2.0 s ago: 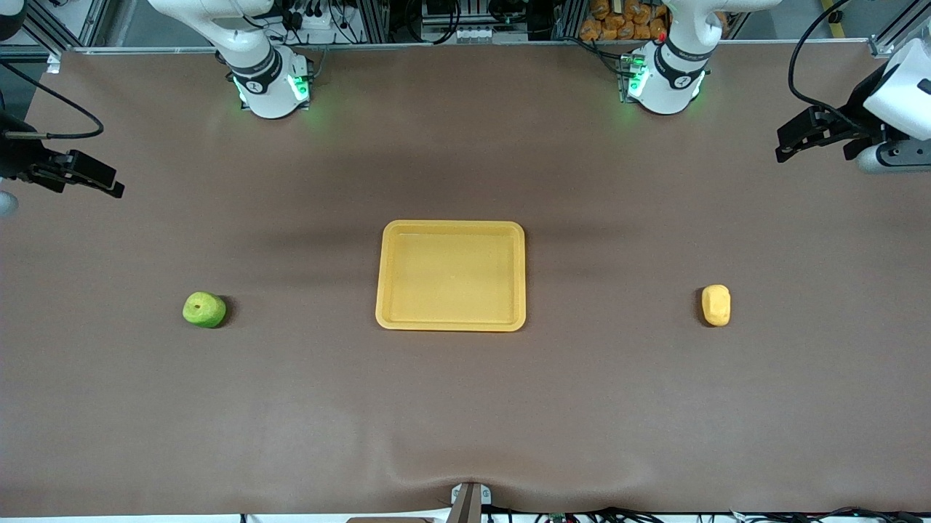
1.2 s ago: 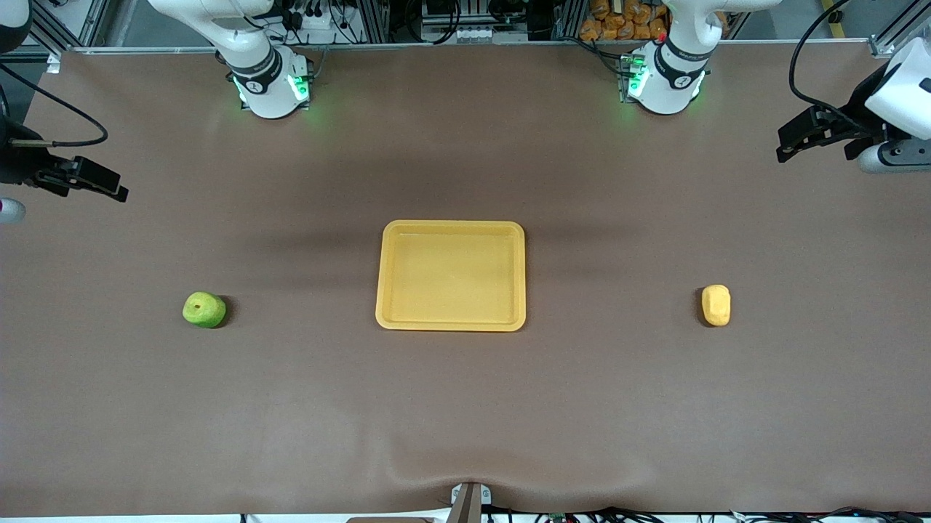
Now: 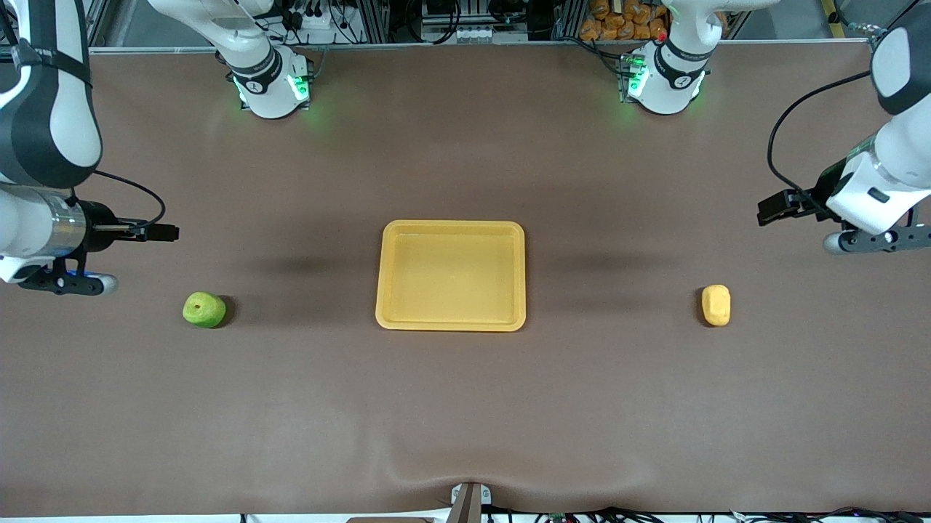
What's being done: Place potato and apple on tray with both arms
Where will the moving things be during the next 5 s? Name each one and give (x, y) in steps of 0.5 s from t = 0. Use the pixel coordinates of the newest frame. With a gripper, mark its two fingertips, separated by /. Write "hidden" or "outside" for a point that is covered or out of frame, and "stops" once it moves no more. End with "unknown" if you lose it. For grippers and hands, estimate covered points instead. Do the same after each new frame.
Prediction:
robot's left gripper: (767, 224)/(822, 218) (748, 244)/(799, 239) (740, 253)/(790, 249) (728, 258)/(775, 255) (729, 271)/(776, 271) (726, 285)/(770, 286) (714, 294)/(756, 295) (713, 304)/(752, 304) (715, 307)/(750, 307) (713, 307)/(748, 306) (709, 308)/(737, 308)
robot's right gripper: (128, 228)/(176, 232) (148, 230)/(193, 235) (166, 240)/(208, 245) (172, 267)/(210, 273) (152, 294)/(191, 300) (149, 301)/(188, 308) (166, 305)/(202, 312) (174, 303)/(208, 311) (182, 302)/(216, 310) stops

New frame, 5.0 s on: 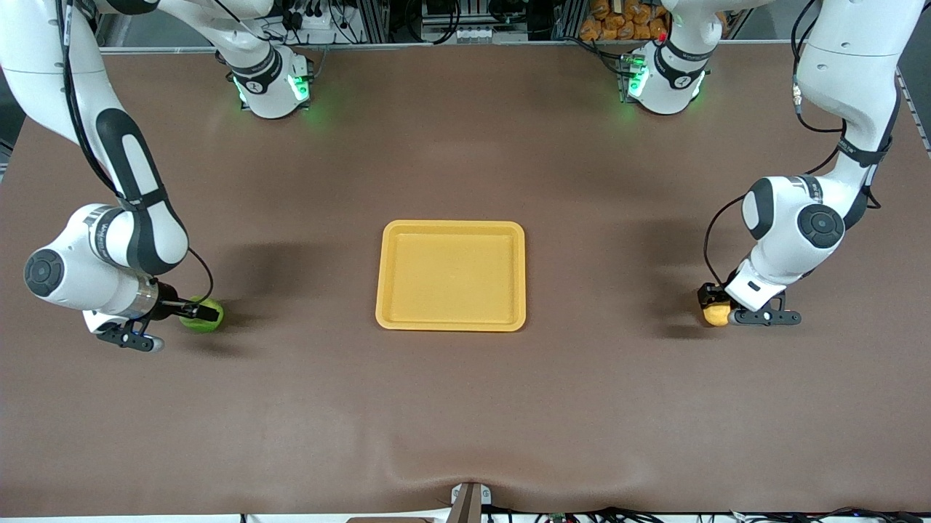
green apple: (201, 314) (188, 314) (191, 310) (197, 313) (206, 316) (227, 319) (249, 313) (304, 290) (336, 271) (362, 266) (387, 265)
yellow potato: (716, 305) (711, 306) (695, 309) (678, 305) (640, 296) (588, 285) (541, 274) (516, 270) hidden hidden hidden
robot's left gripper: (708, 308)/(736, 308) (707, 310)/(727, 310) (689, 314)/(710, 314) (671, 306)/(692, 306) (636, 300)/(657, 299) (583, 289)/(605, 289) (538, 282)/(560, 283) (509, 279)/(530, 281) (498, 277)/(518, 278) stops
robot's right gripper: (185, 309)/(214, 316) (169, 310)/(200, 315) (172, 307)/(204, 308) (180, 316)/(213, 306) (183, 328)/(214, 304) (207, 336)/(234, 302) (234, 332)/(253, 291) (305, 306)/(314, 264) (335, 287)/(340, 247) (360, 286)/(363, 248) (382, 278)/(383, 244)

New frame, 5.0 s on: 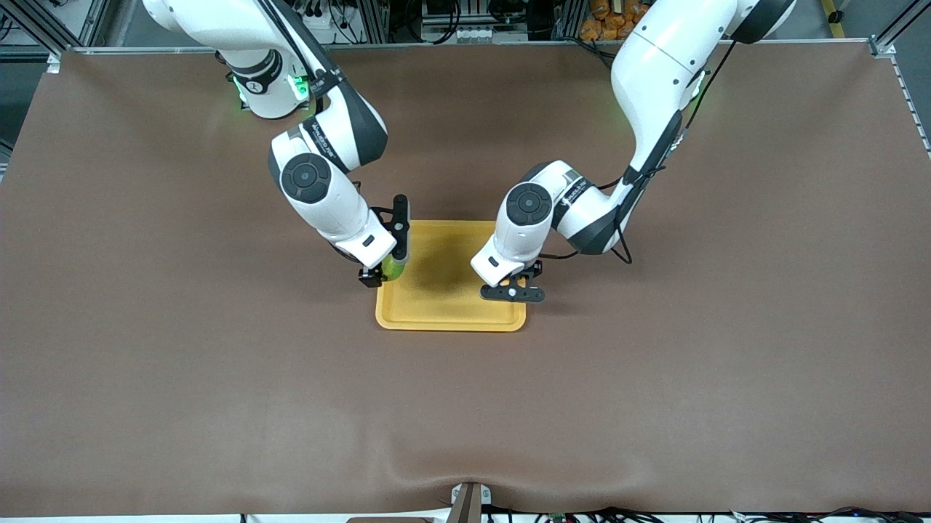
green apple: (388, 264) (393, 263) (403, 264) (409, 264) stops
robot's left gripper: (495, 281)/(515, 282) (493, 282)/(516, 284) (486, 288)/(525, 289) (530, 299)/(573, 300) (567, 303)/(614, 304) (631, 289)/(683, 290) (700, 269)/(758, 269) (759, 242)/(824, 243) (780, 197)/(845, 196) (780, 181)/(846, 180) (770, 162)/(834, 162)
robot's right gripper: (382, 277)/(383, 243) (381, 273)/(382, 239) (398, 276)/(398, 245) (407, 279)/(406, 249) (407, 276)/(405, 247) (407, 280)/(403, 247) (404, 281)/(401, 248) (372, 281)/(372, 244) (305, 286)/(314, 246) (221, 293)/(242, 252) (173, 289)/(210, 256)

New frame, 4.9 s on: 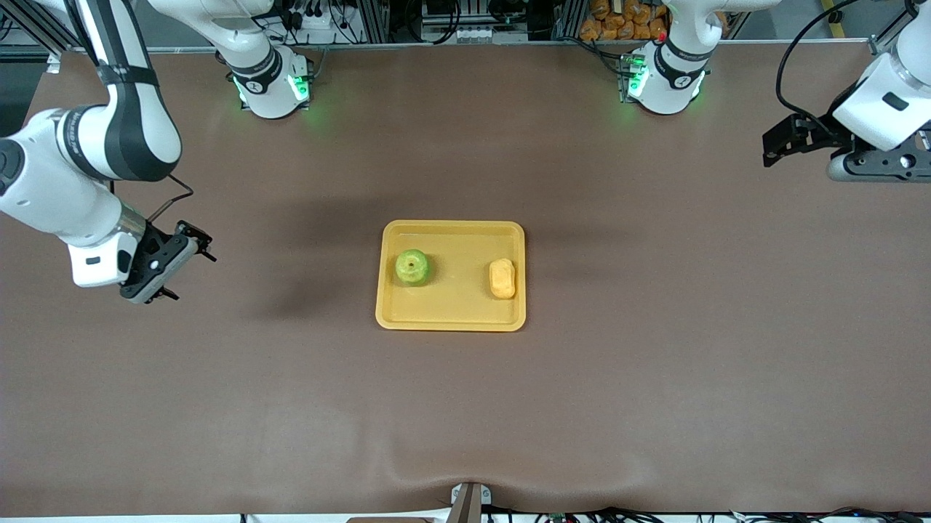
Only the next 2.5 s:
robot's right gripper: (177, 294)/(211, 259) (150, 260)/(196, 238) (87, 225)/(140, 215) (69, 170)/(121, 173) (39, 157)/(95, 161) (40, 170)/(95, 174)

